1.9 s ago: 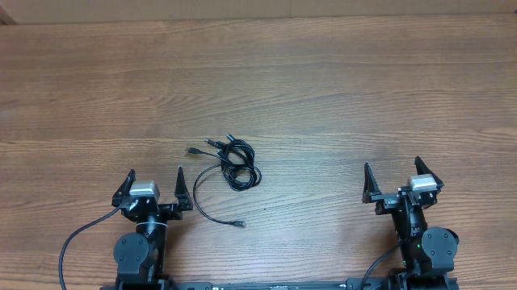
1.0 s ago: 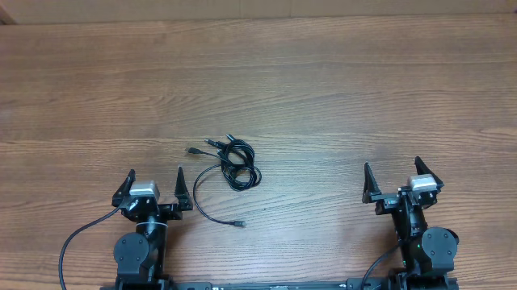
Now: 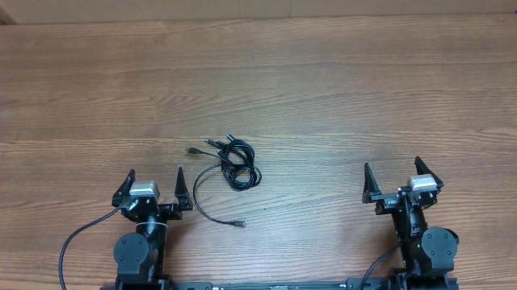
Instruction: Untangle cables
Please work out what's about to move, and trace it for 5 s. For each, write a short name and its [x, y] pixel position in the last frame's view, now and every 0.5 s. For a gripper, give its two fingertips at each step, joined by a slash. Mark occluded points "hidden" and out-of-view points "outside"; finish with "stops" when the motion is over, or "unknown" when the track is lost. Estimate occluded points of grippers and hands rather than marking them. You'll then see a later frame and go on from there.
robot's left gripper: [136, 170]/[179, 168] [136, 170]/[179, 168] [136, 170]/[179, 168] [136, 170]/[179, 168] [136, 170]/[179, 168] [142, 169]/[186, 171] [118, 171]/[171, 173] [121, 156]/[173, 157] [173, 155]/[216, 159] [194, 168]/[235, 160] [200, 176]/[240, 165]

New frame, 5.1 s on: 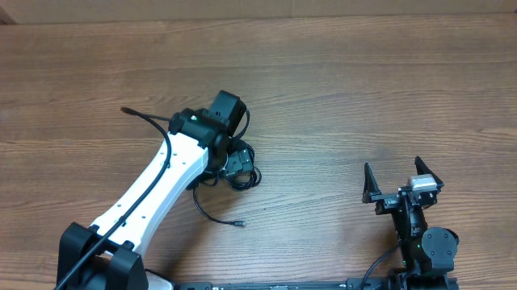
thick black coiled USB cable: [234, 154] [234, 154] [234, 154] [236, 154] [236, 153] [236, 151] [236, 150] [238, 149] [266, 165] [282, 183] [290, 169]
thin black multi-plug cable: [230, 182] [230, 182] [230, 182] [232, 181] [231, 180] [229, 178] [226, 177] [224, 176] [240, 184] [260, 194] [260, 190]
robot's left gripper: [199, 180]/[239, 168] [202, 186]/[239, 173] [205, 188]/[240, 175] [205, 187]/[240, 174] [200, 188]/[235, 175] [200, 189]/[235, 176] [201, 186]/[235, 174] [219, 175]/[220, 175] [247, 186]/[247, 186] [255, 178]/[255, 178] [262, 170]/[262, 170]

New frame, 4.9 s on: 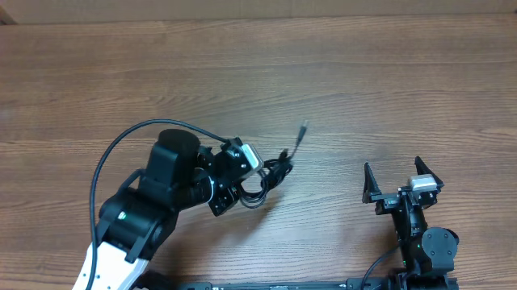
thick black coiled USB cable: [281, 166] [325, 179] [334, 163] [333, 145] [335, 129] [360, 138] [380, 145] [390, 149] [393, 150] [390, 153] [385, 153]
thin black multi-plug cable: [254, 189] [284, 193] [292, 176] [294, 161] [298, 147] [321, 154] [337, 164] [348, 171] [354, 176] [359, 176] [355, 178]
robot's left gripper: [254, 171]/[254, 171] [283, 175]/[283, 175] [288, 158]/[288, 158] [286, 137]/[286, 137] [291, 126]/[291, 126] [317, 137]/[317, 137] [340, 147]/[340, 147] [343, 150]/[343, 150] [353, 158]/[353, 159] [358, 165]/[358, 166] [330, 133]/[339, 156]
robot's right gripper: [368, 165]/[413, 159] [365, 165]/[409, 158] [372, 173]/[414, 168] [367, 185]/[405, 181] [362, 170]/[378, 170] [372, 157]/[365, 180] [370, 162]/[364, 178] [372, 164]/[368, 174] [372, 165]/[370, 173] [372, 166]/[372, 166] [371, 167]/[371, 167]

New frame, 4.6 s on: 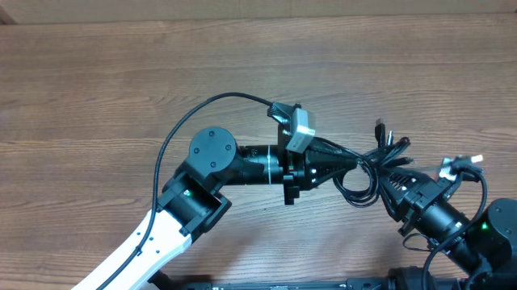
thick black coiled USB cable: [389, 153] [383, 153] [377, 153] [367, 163] [367, 162] [355, 133] [345, 129] [349, 142] [345, 161] [345, 168] [347, 164]
thin black multi-plug cable: [359, 176] [353, 178] [347, 180] [341, 193] [343, 197] [341, 185] [332, 179] [318, 180] [310, 188] [309, 193] [306, 181]
robot's left gripper: [355, 161]/[355, 161] [328, 129]/[340, 163] [327, 152]/[322, 202] [328, 147]/[326, 193] [347, 169]/[346, 187] [338, 146]/[339, 146] [336, 130]/[336, 131] [329, 142]/[329, 143] [325, 185]/[325, 186] [326, 183]/[326, 184] [330, 166]/[328, 180]
robot's right gripper: [371, 167]/[371, 167] [371, 167]/[371, 167] [365, 171]/[365, 171] [355, 182]/[355, 182] [355, 182]/[355, 182] [353, 185]/[353, 185] [347, 191]/[364, 186] [351, 183]/[375, 181] [354, 175]/[379, 170] [357, 174]/[369, 166] [364, 169]/[364, 169]

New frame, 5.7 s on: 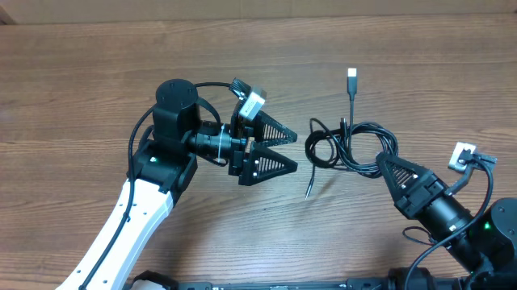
thick black coiled USB cable: [366, 145] [365, 146] [363, 147] [358, 151] [351, 157] [344, 162] [342, 159] [342, 148] [342, 136] stops
thin black multi-plug cable: [323, 150] [320, 152] [318, 155] [315, 158] [310, 164] [306, 172] [304, 178] stops
robot's left gripper: [297, 140]/[297, 167] [304, 145]/[303, 176] [318, 151]/[314, 192] [322, 135]/[324, 182] [335, 146]/[334, 196] [336, 138]/[338, 190] [337, 161]/[337, 161] [335, 145]/[335, 145] stops
robot's right gripper: [380, 157]/[380, 157] [384, 155]/[384, 155] [379, 158]/[379, 158] [371, 164]/[371, 164] [365, 167]/[365, 167] [359, 174]/[359, 174] [358, 175]/[358, 175] [364, 164]/[368, 176] [367, 164]/[374, 174] [365, 170]/[373, 182] [363, 171]/[370, 181]

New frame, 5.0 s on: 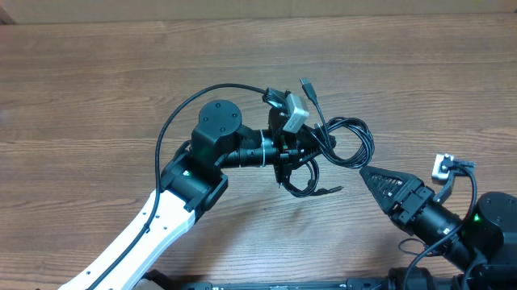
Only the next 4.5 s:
thick black coiled USB cable: [343, 140] [345, 142] [348, 144] [353, 146] [357, 148] [359, 147] [350, 134] [338, 119] [340, 121] [347, 127]
thin black multi-plug cable: [302, 178] [304, 179] [306, 180] [311, 183] [316, 186] [319, 188] [315, 185] [308, 179] [312, 184] [320, 190]
robot's left gripper: [335, 143]/[335, 143] [336, 145]/[336, 145] [344, 152]/[344, 152] [354, 158]/[355, 158] [354, 160]/[354, 161] [354, 158]/[354, 159] [342, 133]/[342, 133] [333, 126]/[333, 126] [330, 124]/[330, 124] [340, 132]/[340, 132]
robot's right gripper: [363, 171]/[370, 181] [363, 169]/[371, 179] [364, 167]/[373, 177] [366, 162]/[375, 173] [375, 154]/[385, 166] [373, 156]/[383, 167] [354, 167]/[362, 161] [354, 168]/[360, 163] [365, 152]/[369, 154] [374, 145]/[375, 147]

